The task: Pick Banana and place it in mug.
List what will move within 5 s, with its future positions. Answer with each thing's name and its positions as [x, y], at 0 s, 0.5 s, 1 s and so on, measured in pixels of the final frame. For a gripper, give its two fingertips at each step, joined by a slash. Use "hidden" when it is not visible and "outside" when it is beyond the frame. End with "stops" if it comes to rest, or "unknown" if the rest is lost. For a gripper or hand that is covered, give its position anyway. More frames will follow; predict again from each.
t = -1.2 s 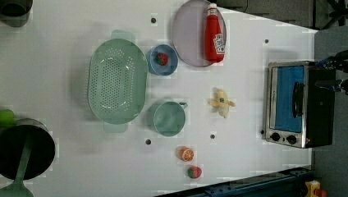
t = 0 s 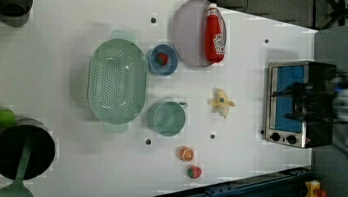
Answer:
yellow peeled toy banana: [222, 103] [222, 103] [222, 103] [221, 104] [223, 105] [231, 106] [272, 107] [295, 110] [254, 114] [212, 118] [182, 121]
black robot gripper: [272, 95]/[284, 116] [234, 105]/[249, 122] [228, 95]/[241, 111] [215, 101]/[229, 115] [220, 102]/[230, 113] [231, 102]/[240, 111] [272, 102]/[285, 113] [296, 103]/[311, 114] [254, 108]/[268, 119] [212, 112]/[225, 125] [184, 113]/[197, 128]

